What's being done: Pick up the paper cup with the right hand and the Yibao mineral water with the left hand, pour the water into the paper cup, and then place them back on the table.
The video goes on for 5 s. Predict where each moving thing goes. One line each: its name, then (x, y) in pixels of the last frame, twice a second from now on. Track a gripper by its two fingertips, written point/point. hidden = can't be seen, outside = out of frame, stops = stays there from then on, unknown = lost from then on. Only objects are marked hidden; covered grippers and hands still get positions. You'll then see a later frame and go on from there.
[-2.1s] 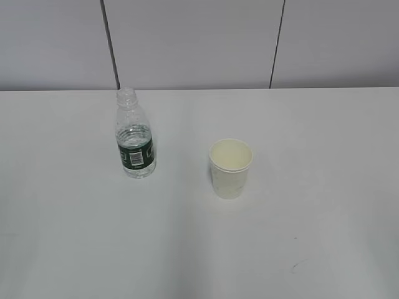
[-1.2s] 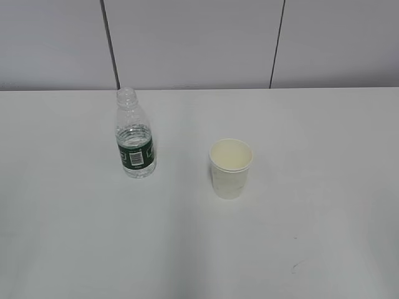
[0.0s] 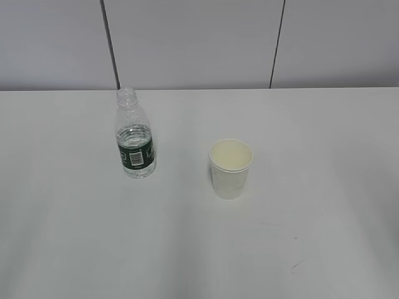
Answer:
white paper cup: (231, 168) (231, 168) (231, 168) (231, 168) (231, 168) (231, 168) (231, 168) (231, 168) (230, 168) (225, 169) (216, 171)
robot's left gripper: outside outside outside outside (4, 122)/(35, 125) (64, 132)/(87, 144) (78, 152)/(99, 163) (94, 164)/(115, 175) stops
robot's right gripper: outside outside (375, 78)/outside (317, 115)/(352, 101) (295, 157)/(325, 143) (273, 192)/(298, 174) (253, 201)/(274, 180) (240, 197)/(258, 176) (229, 187)/(245, 165) (221, 186)/(235, 162) (211, 189)/(224, 165)

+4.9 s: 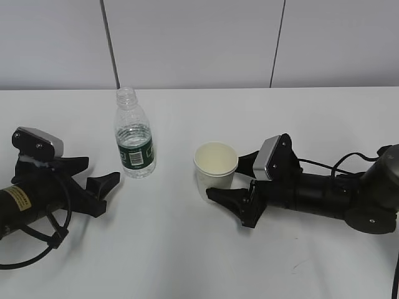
clear water bottle with green label: (135, 136) (137, 135) (140, 133) (140, 132) (140, 131) (141, 130) (142, 128) (142, 120) (141, 109) (142, 106) (142, 105)
white paper cup: (216, 171) (217, 170) (218, 168) (218, 168) (218, 168) (214, 172) (209, 176) (202, 176) (193, 172) (181, 175) (177, 175)
robot's left gripper: (92, 164)/(114, 175) (90, 158)/(112, 168) (117, 138)/(137, 151) (136, 139)/(156, 153) (139, 134)/(157, 146) (146, 138)/(160, 148) (147, 135)/(161, 149) (141, 104)/(153, 123) (141, 92)/(152, 114) (143, 91)/(151, 113) (140, 89)/(148, 111)
robot's right gripper: (210, 191)/(223, 166) (212, 186)/(223, 165) (212, 184)/(224, 164) (212, 183)/(225, 163) (212, 183)/(225, 163) (212, 181)/(225, 161) (210, 186)/(222, 166) (199, 192)/(207, 169) (193, 189)/(196, 167) (189, 191)/(188, 167) (183, 194)/(181, 170)

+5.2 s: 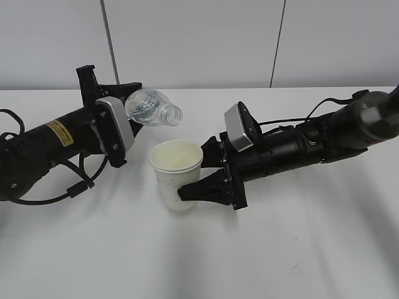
clear water bottle with green label: (142, 105) (140, 105) (139, 105) (140, 106) (141, 107) (141, 106) (140, 105) (140, 105) (140, 105) (137, 97) (131, 95)
white paper cup: (176, 174) (179, 165) (181, 164) (181, 164) (180, 164) (180, 165) (180, 168) (180, 168) (180, 168) (180, 167) (180, 163)
robot's left gripper: (140, 89)/(147, 111) (139, 87)/(145, 109) (137, 86)/(142, 107) (138, 86)/(142, 107) (138, 87)/(141, 107) (139, 86)/(140, 106) (139, 85)/(140, 105) (139, 85)/(140, 104) (139, 85)/(140, 103) (137, 84)/(141, 103) (132, 92)/(148, 103)
robot's right gripper: (182, 192)/(182, 168) (182, 180)/(184, 157) stops

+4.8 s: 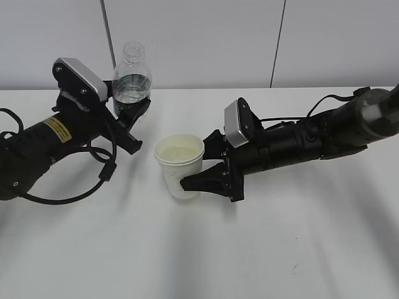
clear water bottle with green label: (132, 87) (129, 108) (138, 133) (149, 157) stops
white paper cup: (180, 166) (182, 159) (210, 142) (232, 125) (234, 126) (233, 134) stops
robot's left gripper: (131, 86)/(146, 100) (130, 114)/(146, 122) (139, 146)/(152, 157) (152, 162)/(164, 174) (151, 163)/(163, 175) (147, 163)/(163, 178) (135, 169)/(152, 184) (75, 155)/(96, 165) (41, 115)/(63, 120) (10, 102)/(36, 106) outside/(7, 136)
robot's right gripper: (184, 182)/(186, 159) (186, 174)/(189, 152) (224, 151)/(228, 132) (230, 136)/(239, 119) (231, 140)/(241, 124) (230, 149)/(239, 133) (228, 153)/(241, 134) (268, 145)/(282, 129) (296, 111)/(317, 101) (298, 89)/(319, 91) (290, 89)/(308, 94)

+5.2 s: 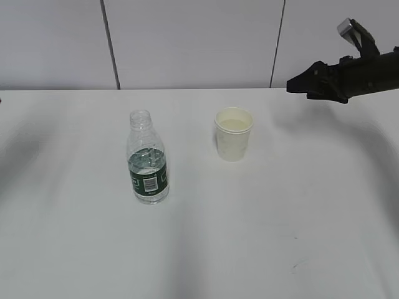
robot's right gripper: (292, 89)/(308, 94) (295, 89)/(312, 94) (295, 89)/(311, 94) (295, 89)/(311, 94) (295, 89)/(311, 94) (295, 89)/(311, 94) (295, 89)/(311, 94) (295, 89)/(311, 93) (342, 29)/(369, 30) (373, 66)/outside (375, 110)/outside

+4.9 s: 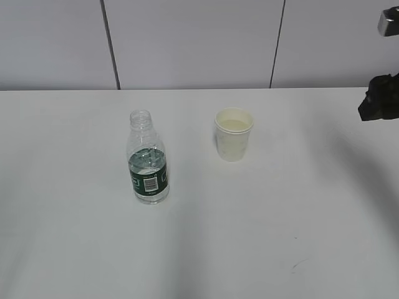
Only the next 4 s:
robot's right gripper: (369, 109)/outside outside outside outside stops

